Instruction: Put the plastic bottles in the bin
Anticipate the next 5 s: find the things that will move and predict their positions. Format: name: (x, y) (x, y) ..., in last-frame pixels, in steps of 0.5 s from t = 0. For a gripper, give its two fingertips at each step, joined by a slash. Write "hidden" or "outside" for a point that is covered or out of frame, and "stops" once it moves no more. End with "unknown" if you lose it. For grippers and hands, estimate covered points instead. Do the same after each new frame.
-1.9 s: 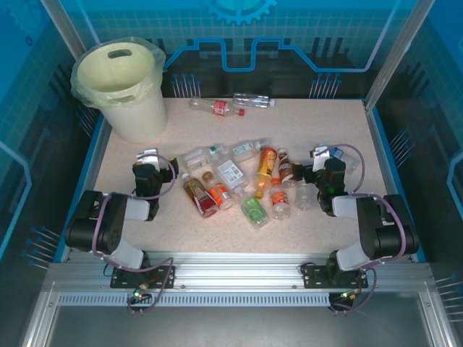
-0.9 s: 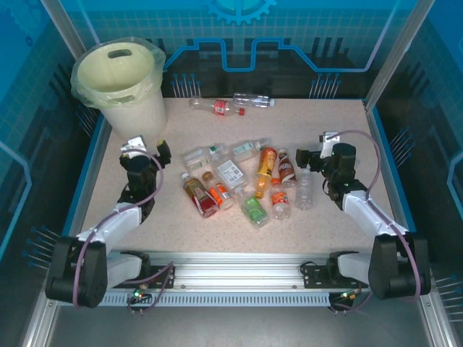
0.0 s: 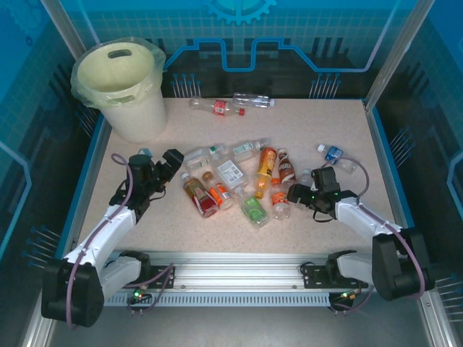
clear ribbed bottle: (305, 189) (307, 185) (292, 169) (253, 160) (239, 158) (231, 155) (200, 134) (157, 100) (115, 64) (122, 63) (131, 66)
robot's left gripper: (168, 173)/(180, 156) (190, 177)/(204, 164) (217, 162)/(230, 153) (242, 158)/(251, 153) (243, 155)/(249, 152) (237, 157)/(244, 154) (200, 134)/(212, 130) (144, 72)/(160, 66) (92, 55)/(104, 43) (118, 64)/(128, 55) (132, 68)/(138, 57)
robot's right gripper: (292, 194)/(313, 201) (298, 195)/(312, 200) (293, 179)/(307, 183) (244, 174)/(254, 172) (231, 173)/(240, 170) (229, 176)/(244, 169) (242, 169)/(262, 159) (246, 167)/(269, 158) stops

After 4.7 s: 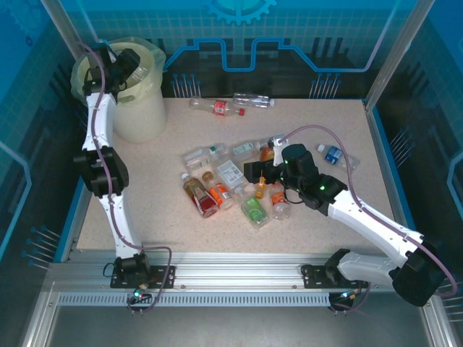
blue-label water bottle: (339, 158) (339, 158) (339, 158) (339, 158) hidden hidden (339, 158) (334, 160) (331, 159) (307, 154) (277, 147)
robot's left gripper: (125, 67)/(134, 57) (135, 70)/(143, 55) (137, 72)/(148, 54) (128, 65)/(142, 47) (141, 59)/(157, 42) (160, 92)/(177, 77) (153, 101)/(171, 86) (155, 104)/(173, 89) (157, 107)/(175, 92) (182, 121)/(198, 109) (221, 132)/(234, 127)
robot's right gripper: (247, 165)/(271, 159) (246, 164)/(270, 158) (247, 166)/(271, 160) (272, 156)/(298, 154) (314, 152)/(341, 153) (325, 153)/(351, 150) (326, 161)/(350, 157) (325, 168)/(346, 166) (325, 175)/(339, 174) (309, 165)/(323, 164) (267, 160)/(277, 159)

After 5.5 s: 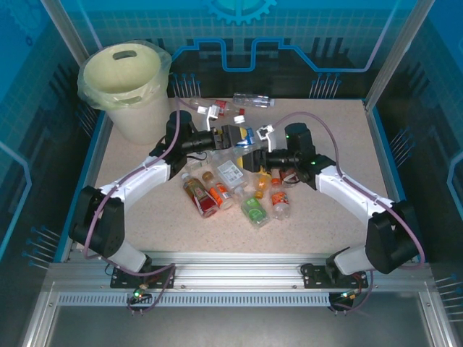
blue-label water bottle: (247, 141) (241, 141) (230, 139) (218, 137) hidden hidden hidden hidden hidden hidden hidden
robot's left gripper: (236, 135)/(246, 133) (241, 133)/(246, 133) (231, 139)/(240, 137) (206, 126)/(220, 125) (168, 89)/(187, 87) (128, 43)/(147, 39) (106, 44)/(124, 40) (87, 60)/(103, 54) (85, 76)/(104, 67) (87, 76)/(110, 63) (108, 64)/(133, 48)
robot's right gripper: (239, 161)/(245, 158) (231, 157)/(237, 155) (234, 159)/(248, 154) (257, 152)/(281, 147) (278, 148)/(304, 146) (283, 147)/(309, 145) (283, 145)/(309, 142) (281, 147)/(306, 143) (278, 149)/(302, 145) (277, 150)/(301, 147) (277, 151)/(301, 150)

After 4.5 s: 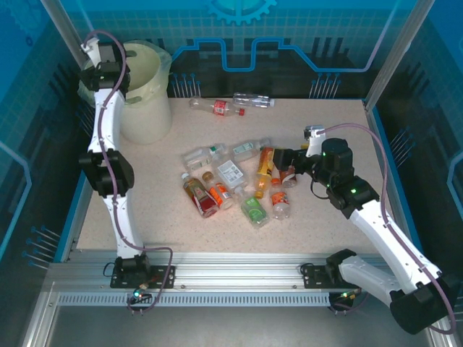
red and gold label bottle: (200, 196) (200, 196) (200, 196) (200, 196) (200, 196) (195, 196) (190, 197) (187, 189) (184, 147) (164, 95) (127, 57)
robot's left gripper: (86, 76)/(110, 63) (107, 64)/(132, 48) (158, 108)/(181, 94) (169, 160)/(192, 146) (182, 201)/(203, 186) (183, 205)/(204, 191) (180, 203)/(196, 192) (181, 192)/(194, 183) (180, 150)/(192, 143) (158, 98)/(170, 89) (116, 56)/(127, 45)
robot's right gripper: (277, 150)/(301, 147) (277, 151)/(301, 150) (279, 154)/(303, 154) (288, 154)/(312, 159) (269, 164)/(292, 162) (249, 170)/(272, 160) (241, 176)/(261, 161) (236, 173)/(257, 158) (236, 168)/(258, 156) (233, 162)/(256, 150) (235, 157)/(258, 145)

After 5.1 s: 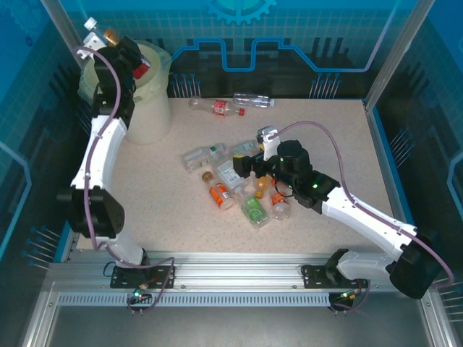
red and gold label bottle: (119, 49) (115, 50) (125, 67) (127, 71) hidden hidden hidden hidden hidden hidden hidden
clear bottle with orange label and cap: (279, 200) (279, 200) (279, 200) (279, 200) (279, 200) (279, 200) (279, 200) (279, 200) (277, 192) (274, 181) (252, 168)
robot's left gripper: (113, 53)/(124, 41) (109, 53)/(118, 42) (125, 75)/(136, 64) (125, 78)/(139, 64) (124, 77)/(140, 60) (126, 63)/(140, 42) (151, 76)/(166, 57) (170, 118)/(186, 104) (187, 147)/(202, 135) (202, 147)/(218, 140) (234, 154)/(248, 155)
robot's right gripper: (236, 156)/(259, 145) (238, 157)/(261, 146) (238, 158)/(262, 148) (239, 158)/(264, 149) (251, 169)/(277, 164) (272, 193)/(296, 192) (274, 203)/(295, 202) (273, 209)/(292, 208) (276, 208)/(292, 207) (268, 193)/(283, 190) (246, 180)/(258, 177)

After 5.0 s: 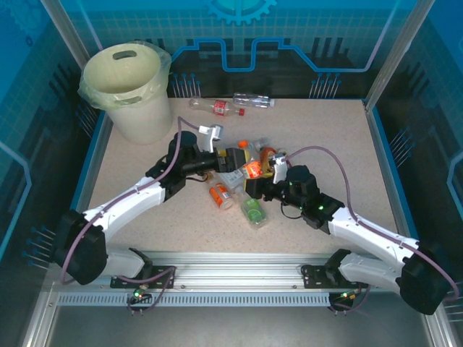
clear bottle with orange label and cap: (252, 168) (243, 165) (229, 160) (211, 151) (183, 129) hidden hidden (118, 67) (119, 75) (123, 86) hidden
robot's left gripper: (234, 154)/(248, 155) (247, 158)/(254, 159) (239, 156)/(248, 156) (206, 145)/(217, 144) (179, 117)/(194, 117) (140, 82)/(156, 78) (118, 40)/(134, 35) (102, 61)/(115, 54) (104, 75)/(116, 66) (102, 75)/(120, 61) (113, 72)/(133, 57)
robot's right gripper: (246, 180)/(257, 177) (235, 179)/(246, 173) (230, 180)/(248, 169) (233, 179)/(253, 167) (235, 180)/(256, 168) (234, 179)/(256, 168) (233, 176)/(255, 165) (230, 176)/(252, 164) (228, 176)/(250, 165) (229, 174)/(250, 164) (237, 172)/(260, 164)

